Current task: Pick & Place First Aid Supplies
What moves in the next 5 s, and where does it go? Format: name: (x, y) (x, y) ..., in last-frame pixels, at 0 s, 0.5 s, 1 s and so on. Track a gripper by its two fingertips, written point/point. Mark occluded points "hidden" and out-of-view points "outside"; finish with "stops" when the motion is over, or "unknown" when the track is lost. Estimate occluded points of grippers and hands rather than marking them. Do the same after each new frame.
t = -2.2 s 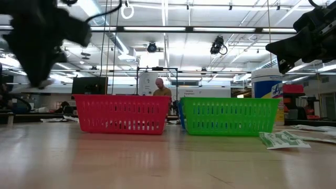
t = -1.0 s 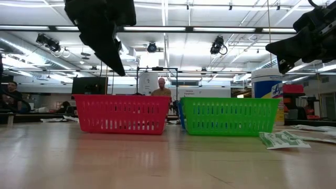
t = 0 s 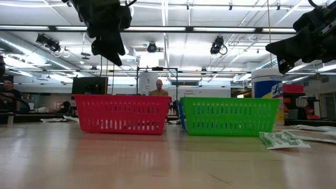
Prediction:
robot's left gripper: (121, 64)/(123, 54) (114, 72)/(116, 67) (113, 74)/(117, 73) (102, 88)/(106, 85) (108, 101)/(108, 100) (115, 101)/(107, 100) (116, 108)/(104, 107) (118, 110)/(106, 110) (117, 110)/(106, 110) (116, 115)/(103, 117) (113, 125)/(100, 125)

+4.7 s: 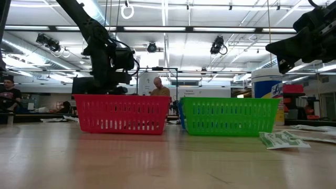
robot's left gripper: (116, 116)/(104, 117) (113, 125)/(100, 126) (110, 126)/(102, 126) (109, 126)/(103, 126) (108, 126)/(103, 126) (110, 124)/(105, 124) (108, 119)/(104, 120) (111, 111)/(107, 112) (110, 112)/(106, 113) (114, 112)/(104, 113) (111, 123)/(101, 124)

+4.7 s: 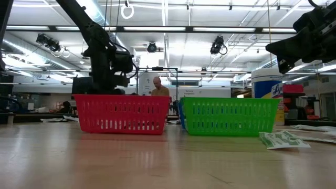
robot's left gripper: (112, 118)/(102, 118) (110, 124)/(101, 124) (108, 124)/(103, 124) (108, 116)/(105, 116) (116, 100)/(113, 101) (137, 88)/(134, 88) (143, 86)/(140, 85) (149, 86)/(141, 86) (144, 77)/(141, 74) (114, 88)/(114, 88) (97, 90)/(99, 90)

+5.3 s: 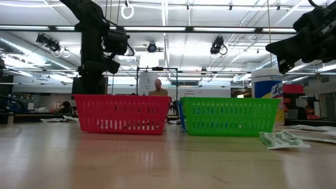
robot's left gripper: (89, 99)/(91, 99) (84, 108)/(87, 109) (86, 111)/(90, 112) (82, 119)/(85, 121) (83, 120)/(87, 122) (83, 120)/(87, 122) (82, 123)/(85, 126) (82, 124)/(84, 126) (82, 125)/(84, 126) (84, 120)/(86, 120) (82, 117)/(83, 117)

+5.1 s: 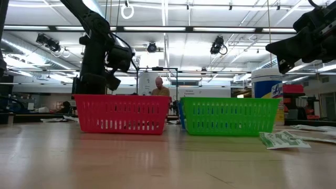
small white packet: hidden (113, 86) (124, 91) (135, 95) hidden hidden hidden hidden hidden hidden hidden
robot's left gripper: (83, 114)/(85, 114) (114, 90)/(115, 88) (136, 87)/(138, 85) (137, 102)/(137, 100) (135, 104)/(137, 101) (128, 97)/(128, 91) (101, 96)/(104, 94) (95, 102)/(95, 104) (94, 106)/(97, 106) (87, 112)/(90, 113) (86, 119)/(91, 120)

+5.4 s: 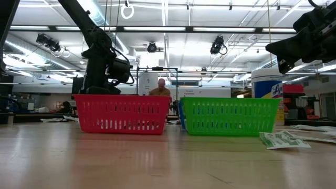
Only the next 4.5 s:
small white packet: hidden hidden hidden hidden hidden hidden (120, 93) (135, 90) hidden hidden
robot's left gripper: (84, 123)/(90, 124) (85, 123)/(89, 124) (86, 123)/(88, 124) (85, 123)/(87, 124) (87, 119)/(89, 119) (95, 107)/(97, 106) (113, 95)/(115, 94) (133, 93)/(133, 91) (139, 91)/(140, 90) (139, 92)/(140, 88)

